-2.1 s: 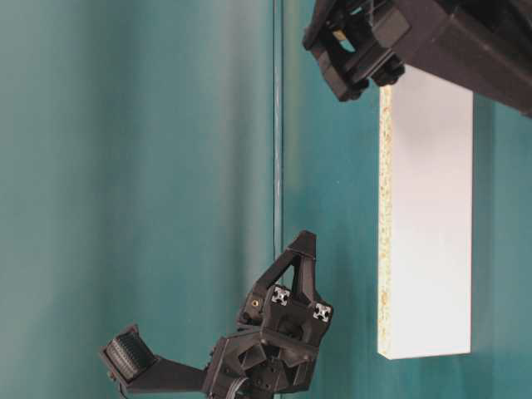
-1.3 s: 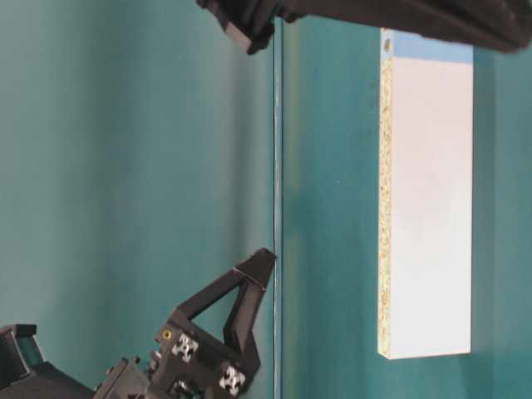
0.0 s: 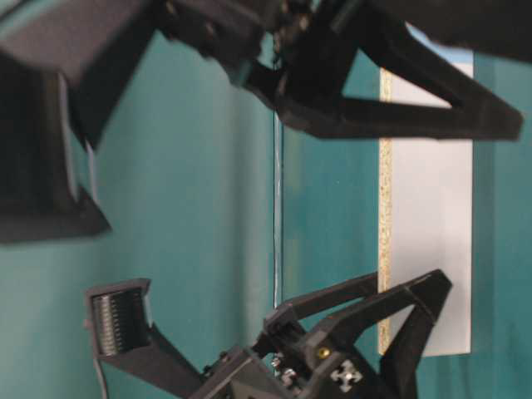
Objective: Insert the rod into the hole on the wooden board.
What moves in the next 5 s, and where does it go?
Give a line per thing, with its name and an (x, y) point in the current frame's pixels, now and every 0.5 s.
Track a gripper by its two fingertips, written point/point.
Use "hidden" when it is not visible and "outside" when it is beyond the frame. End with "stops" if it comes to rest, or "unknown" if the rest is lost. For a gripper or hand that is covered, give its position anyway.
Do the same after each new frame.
left gripper: (446, 278)/(401, 276) (448, 265)/(404, 266) (448, 265)/(404, 266) (454, 266)/(407, 266) (461, 267)/(411, 267) (466, 268)/(414, 268) stops
right gripper: (521, 125)/(530, 50) (530, 198)/(530, 125) outside outside outside outside outside outside outside outside outside

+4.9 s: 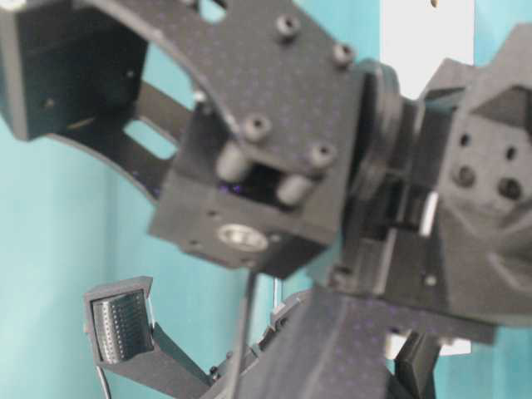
small wooden dowel rod: hidden hidden (386, 256) (290, 138) (275, 101) (283, 76) (291, 50) (289, 37) (295, 27) (303, 22) (306, 22)
left gripper: (468, 270)/(416, 269) (469, 270)/(417, 269) (471, 272)/(420, 272) (487, 290)/(434, 285) (459, 273)/(413, 271) (455, 274)/(415, 273) (451, 276)/(417, 275) (448, 276)/(420, 275) (445, 276)/(423, 275) (437, 273)/(424, 273) (437, 273)/(424, 273)
right gripper: outside outside (397, 271)/(387, 266) (291, 169)/(288, 159) (271, 135)/(269, 126) (279, 104)/(276, 96) (287, 73)/(283, 66) (284, 60)/(282, 53) (290, 50)/(288, 44) (298, 45)/(294, 39) (300, 43)/(298, 38)

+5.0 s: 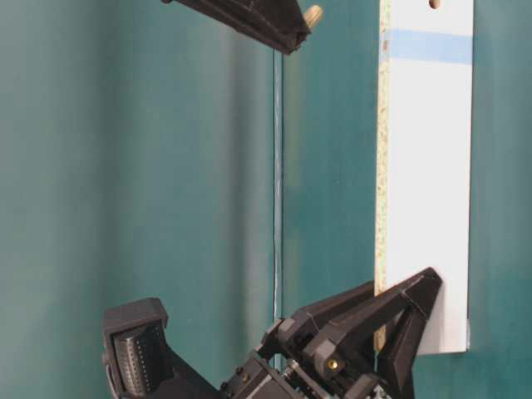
small wooden dowel rod: (306, 22) (315, 28) (313, 42) (340, 51) (359, 54) (368, 53) (375, 53) (374, 51) (372, 44) (374, 42) (378, 45)
right gripper: (300, 43)/(298, 38) (309, 47)/(305, 43) (307, 56)/(302, 54) (332, 64)/(326, 63) (352, 68)/(345, 67) (362, 69)/(354, 69) (370, 69)/(362, 69) (367, 62)/(358, 62) (361, 45)/(353, 47) (368, 39)/(358, 42) (371, 47)/(361, 49)

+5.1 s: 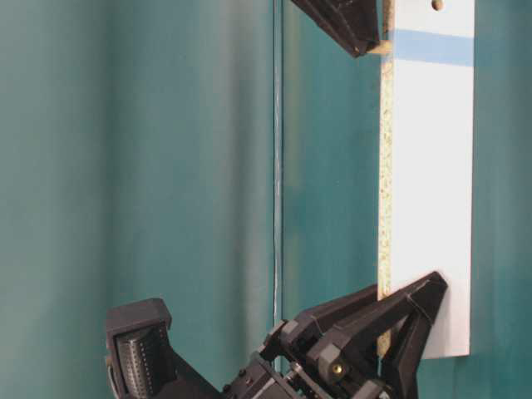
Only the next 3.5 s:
small wooden dowel rod: (378, 46) (387, 47) (388, 47) stops
left gripper: (442, 278)/(429, 278) (442, 278)/(429, 278) (442, 278)/(429, 278) (444, 280)/(431, 280) (444, 280)/(431, 280) (442, 282)/(422, 279) (439, 285)/(408, 277) (436, 289)/(394, 275)
right gripper: (372, 49)/(362, 52) (387, 48)/(375, 52) (387, 49)/(374, 53) (387, 53)/(374, 57) (392, 37)/(373, 46) (386, 25)/(364, 38) (372, 24)/(349, 40) (358, 24)/(333, 41)

